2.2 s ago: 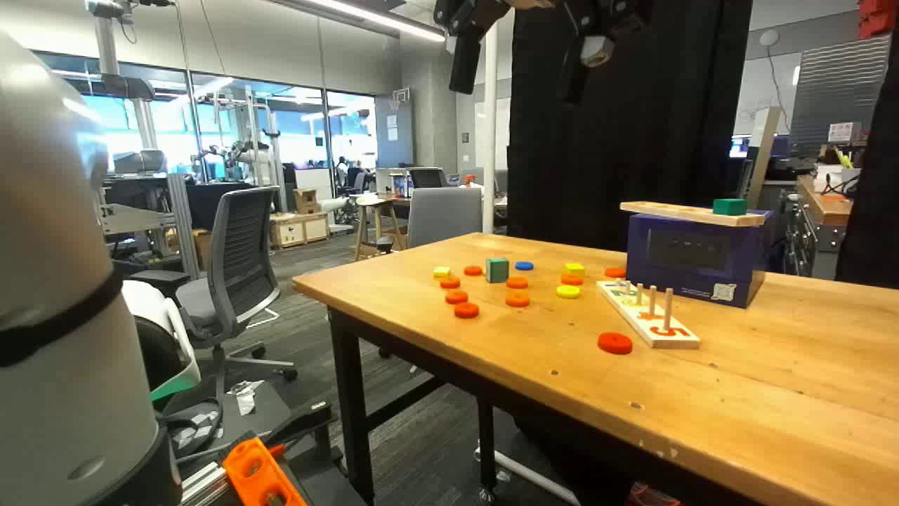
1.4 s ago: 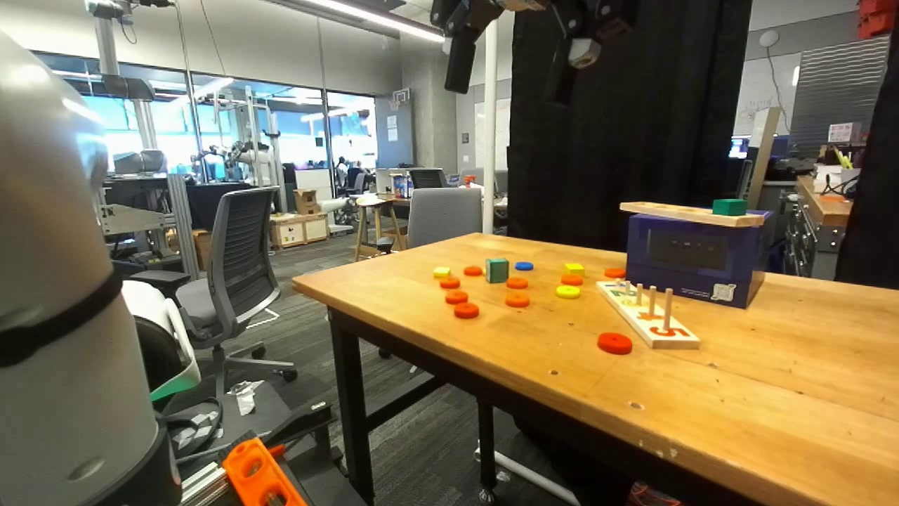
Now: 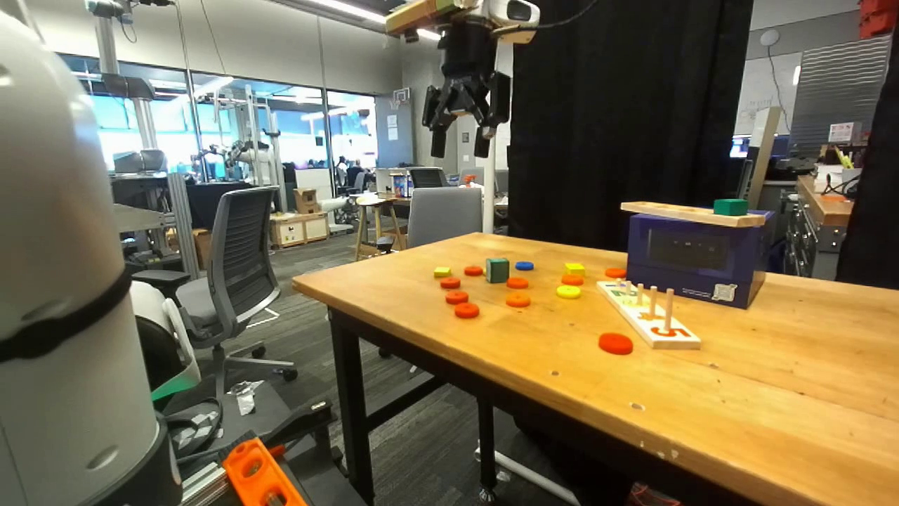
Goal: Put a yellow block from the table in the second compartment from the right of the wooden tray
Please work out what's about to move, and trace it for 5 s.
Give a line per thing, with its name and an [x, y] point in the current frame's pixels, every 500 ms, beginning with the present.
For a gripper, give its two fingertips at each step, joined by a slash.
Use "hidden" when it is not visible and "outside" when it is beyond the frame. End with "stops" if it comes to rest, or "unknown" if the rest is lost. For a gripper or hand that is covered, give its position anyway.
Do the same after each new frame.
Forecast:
yellow block: [442, 273] [442, 273] [442, 273] [442, 273] [442, 273] [442, 273] [442, 273] [442, 273] [444, 268] [451, 234] [465, 168]
gripper: [482, 156]/[441, 157] [462, 195]/[421, 192] [479, 216]/[436, 215] [473, 240]/[430, 238] [466, 256]/[423, 253] [466, 267]/[423, 264] [466, 272]/[424, 268] [464, 276]/[430, 272] [456, 272]/[441, 271] [456, 245]/[442, 244] [473, 168]/[459, 168]

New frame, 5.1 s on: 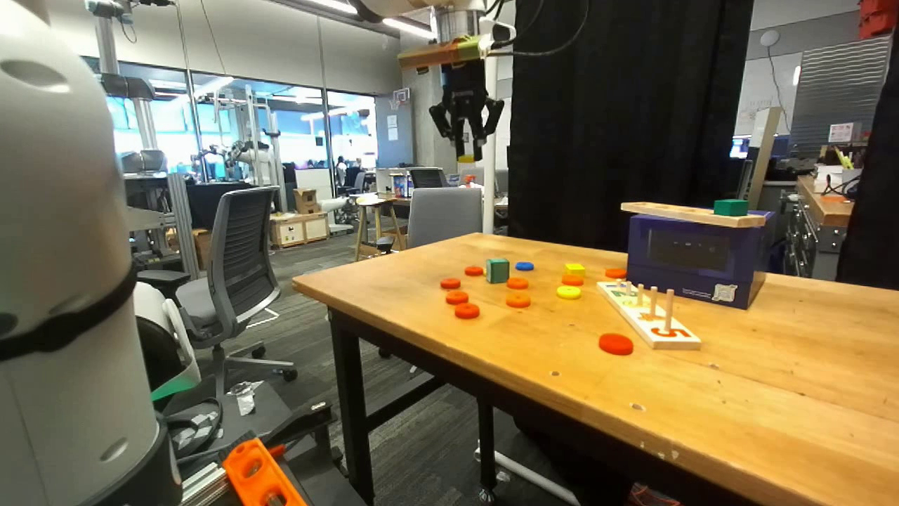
yellow block: [466, 159] [518, 162] [570, 164] [603, 184] [629, 191] [645, 179] [661, 176] [674, 187] [683, 196] [687, 201] [689, 208]
gripper: [478, 160]/[464, 160] [536, 139]/[521, 140] [587, 167]/[571, 167] [624, 203]/[607, 202] [640, 186]/[623, 185] [652, 171]/[635, 171] [682, 177]/[664, 176] [691, 190]/[673, 189] [702, 200]/[684, 198] [705, 205]/[687, 203] [711, 208]/[678, 204]

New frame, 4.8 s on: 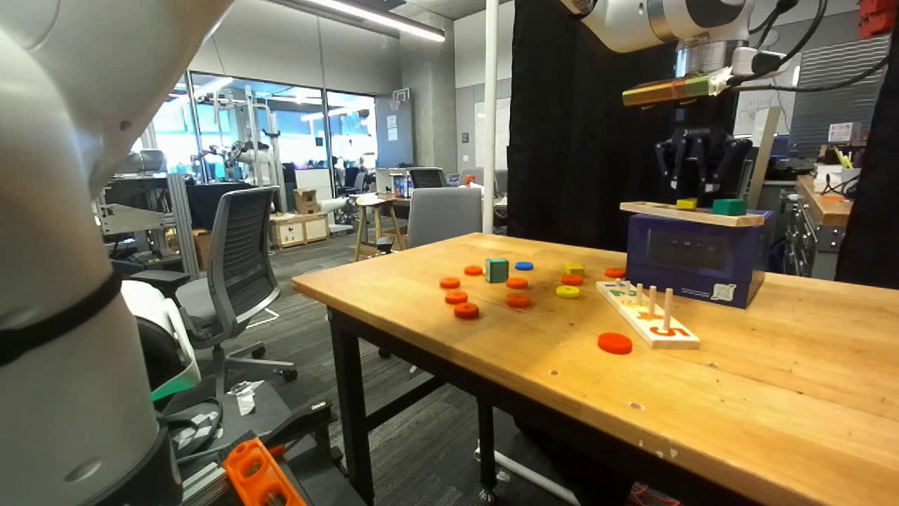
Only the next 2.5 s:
gripper: [706, 207]/[684, 205] [722, 203]/[672, 198] [713, 146]/[661, 147] [661, 50]/[611, 64] [586, 29]/[539, 46] [515, 93]/[468, 103]

